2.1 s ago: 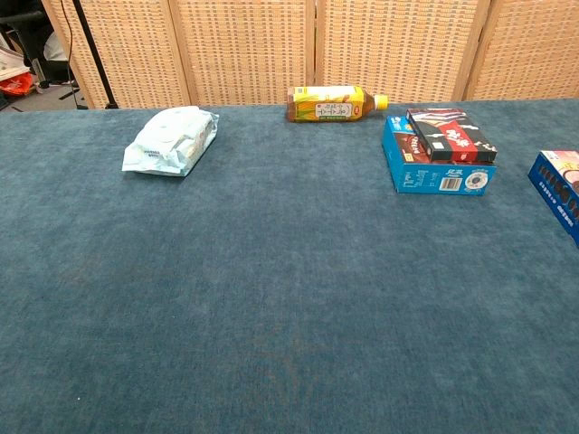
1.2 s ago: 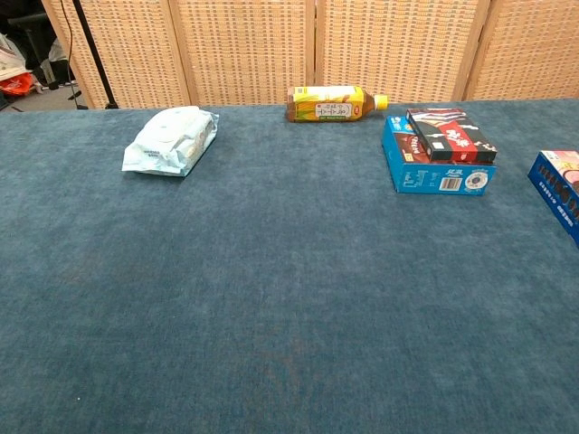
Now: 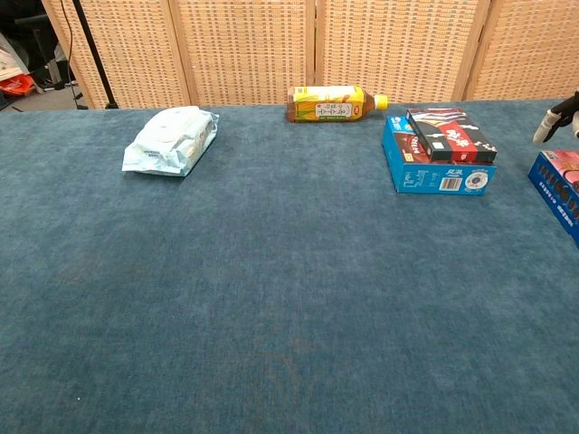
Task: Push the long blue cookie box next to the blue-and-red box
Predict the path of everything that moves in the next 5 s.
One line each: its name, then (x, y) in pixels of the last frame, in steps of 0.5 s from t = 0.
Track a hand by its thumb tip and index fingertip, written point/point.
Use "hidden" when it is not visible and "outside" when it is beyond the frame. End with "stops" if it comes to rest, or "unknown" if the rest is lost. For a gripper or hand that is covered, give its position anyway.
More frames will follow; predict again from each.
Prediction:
long blue cookie box: (577, 201) (577, 219) (577, 250) (577, 310) (577, 315) (577, 315) (577, 315) (577, 315) (577, 315) (577, 315) (577, 309)
five-fingered robot hand: (577, 190)/(537, 141) (577, 212)/(543, 161) (577, 239)/(560, 184) (577, 280)/(571, 209) outside outside outside (577, 321)/(572, 214) outside outside (577, 289)/(546, 185)

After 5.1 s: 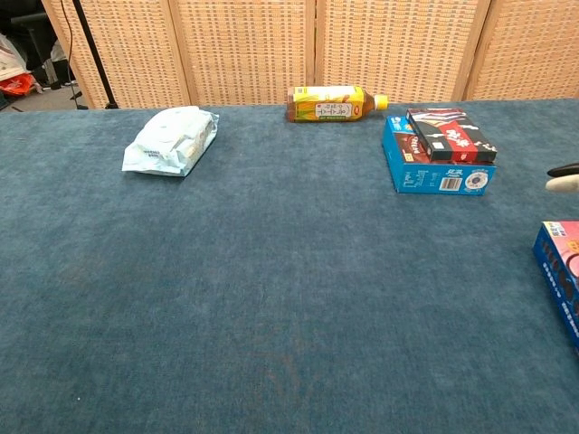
long blue cookie box: (577, 308) (527, 294) (462, 284) (401, 278) (368, 275) (366, 275) (366, 275) (360, 267) (350, 255) (337, 240) (324, 224)
five-fingered robot hand: (577, 289)/(546, 185) (538, 273)/(475, 172) (479, 259)/(404, 161) (413, 247)/(343, 154) (369, 225)/(304, 125) (405, 268)/(318, 159) (436, 329)/(329, 221) (428, 334)/(331, 229) (400, 301)/(324, 199) (371, 266)/(314, 169) (347, 239)/(305, 146)

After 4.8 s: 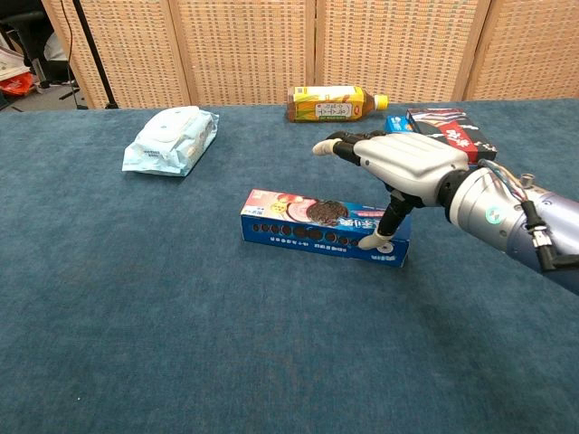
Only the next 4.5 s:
long blue cookie box: (326, 227) (320, 219) (320, 196) (318, 196) (321, 184) (331, 168) (336, 158) stops
five-fingered robot hand: (359, 244)/(313, 150) (328, 231)/(294, 141) (333, 203)/(307, 118) (305, 212)/(280, 131) (307, 190)/(290, 111) (323, 173)/(311, 97) (338, 160)/(329, 85) (343, 157)/(333, 82) (340, 152)/(323, 72) (345, 143)/(323, 57)

